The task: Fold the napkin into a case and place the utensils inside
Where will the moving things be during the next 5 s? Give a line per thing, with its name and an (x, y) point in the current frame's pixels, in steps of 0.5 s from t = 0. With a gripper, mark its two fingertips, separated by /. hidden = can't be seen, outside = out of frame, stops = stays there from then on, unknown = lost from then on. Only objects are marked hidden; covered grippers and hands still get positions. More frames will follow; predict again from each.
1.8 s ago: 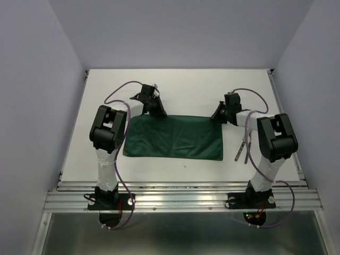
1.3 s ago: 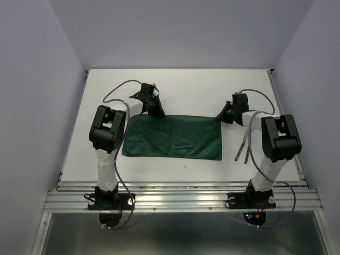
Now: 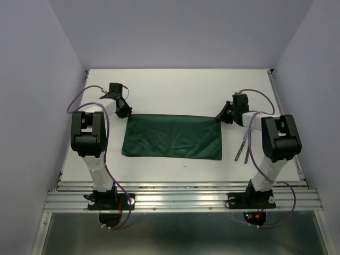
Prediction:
dark green napkin: (173, 137) (173, 137) (173, 137) (173, 137) (177, 136) (179, 133) (180, 131) (180, 131) (173, 131) (167, 132) (177, 131)
robot's left gripper: (128, 115)/(130, 114) (133, 106)/(137, 104) (136, 109)/(141, 107) (135, 111)/(140, 108) (134, 112)/(140, 109) (133, 116)/(138, 113) (132, 125)/(137, 122) (135, 125)/(139, 122) (139, 125)/(143, 122) (139, 125)/(144, 122) (150, 123)/(155, 120)
robot's right gripper: (217, 118)/(218, 118) (221, 111)/(229, 115) (218, 138)/(225, 141) (213, 137)/(215, 138) (220, 137)/(220, 137) (222, 125)/(222, 125) (217, 118)/(217, 118) (214, 117)/(214, 117) (197, 114)/(197, 114) (177, 118)/(177, 118) (188, 119)/(188, 119)

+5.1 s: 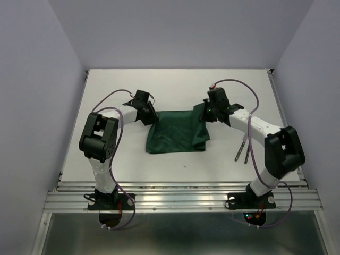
dark green napkin: (178, 131) (198, 132) (196, 132) (195, 132) (194, 132) (193, 132) (193, 132) stops
robot's left gripper: (154, 122)/(159, 120) (173, 122)/(178, 120) (162, 119)/(167, 117) (163, 129)/(168, 127) (167, 131)/(171, 130) (167, 132)/(171, 131) (168, 132)/(172, 131) stops
robot's right gripper: (200, 118)/(200, 118) (215, 117)/(215, 117) (212, 116)/(212, 116) (209, 118)/(209, 118) (202, 119)/(202, 119) (198, 121)/(198, 121) (192, 121)/(192, 121) (191, 122)/(191, 122) (188, 123)/(188, 123) (186, 122)/(186, 122) (182, 124)/(182, 124)

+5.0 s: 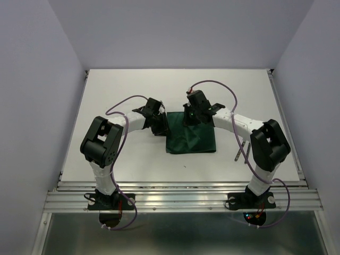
dark green napkin: (190, 132) (189, 132) (189, 132) (188, 132) (188, 132) (187, 133) (187, 133) (186, 133) (186, 133) (185, 133) (183, 132)
robot's left gripper: (167, 135)/(171, 133) (167, 135)/(171, 133) (167, 135)/(171, 133) (167, 135)/(171, 133) (167, 135)/(171, 133) (167, 135)/(171, 134) (167, 135)/(171, 134) (167, 135)/(171, 134) (165, 135)/(169, 134) (162, 133)/(167, 132) (147, 130)/(151, 127)
robot's right gripper: (182, 124)/(182, 124) (176, 122)/(176, 122) (173, 125)/(173, 125) (172, 126)/(172, 126) (170, 126)/(170, 126) (168, 126)/(168, 126) (169, 125)/(169, 125) (167, 126)/(167, 126) (167, 126)/(167, 126) (167, 126)/(167, 126) (159, 128)/(167, 128)

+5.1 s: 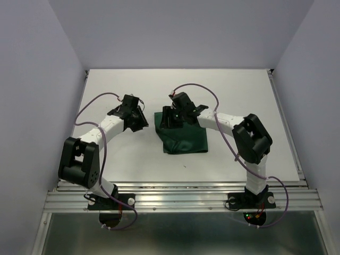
dark green napkin: (182, 132) (182, 132) (182, 132) (182, 132) (181, 132) (181, 132) (179, 133) (176, 134) stops
robot's left gripper: (143, 128)/(148, 125) (152, 130)/(157, 128) (158, 130)/(162, 129) (151, 121)/(156, 120) (145, 117)/(150, 115) (146, 119)/(151, 117) (146, 121)/(151, 118) (146, 121)/(150, 118) (147, 125)/(151, 123) (150, 120)/(154, 118) (152, 118)/(156, 116)
robot's right gripper: (159, 128)/(167, 128) (168, 128)/(173, 128) (175, 140)/(178, 140) (166, 145)/(169, 144) (160, 143)/(164, 142) (168, 144)/(178, 143) (162, 146)/(172, 145) (150, 150)/(158, 147) (196, 126)/(207, 128) (196, 121)/(206, 123) (194, 118)/(201, 119)

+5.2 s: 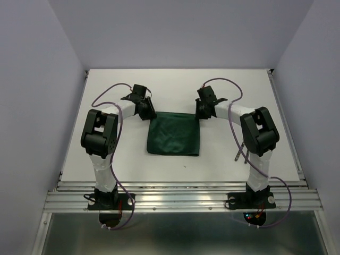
robot's left gripper: (152, 118)/(157, 116) (152, 118)/(157, 116) (150, 115)/(154, 114) (149, 116)/(153, 114) (149, 116)/(153, 114) (149, 116)/(153, 114) (149, 116)/(153, 114) (148, 116)/(153, 114) (148, 118)/(152, 116) (147, 119)/(152, 117) (144, 116)/(149, 114)
robot's right gripper: (196, 117)/(198, 118) (195, 115)/(195, 115) (194, 113)/(201, 114) (190, 115)/(198, 115) (192, 115)/(197, 115) (194, 115)/(194, 115) (194, 111)/(194, 111) (195, 116)/(203, 116) (197, 118)/(197, 118) (196, 114)/(196, 114) (193, 109)/(201, 108)

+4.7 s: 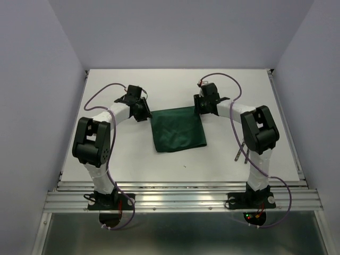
robot's left gripper: (147, 119)/(152, 117) (139, 113)/(144, 111) (132, 112)/(136, 109) (132, 113)/(137, 111) stops
robot's right gripper: (194, 112)/(200, 111) (179, 115)/(188, 112) (158, 148)/(165, 143) (156, 149)/(162, 145) (154, 151)/(159, 147) (157, 148)/(157, 148) (158, 146)/(158, 146) (166, 125)/(166, 125) (162, 131)/(167, 129) (155, 150)/(160, 146) (156, 152)/(159, 148)

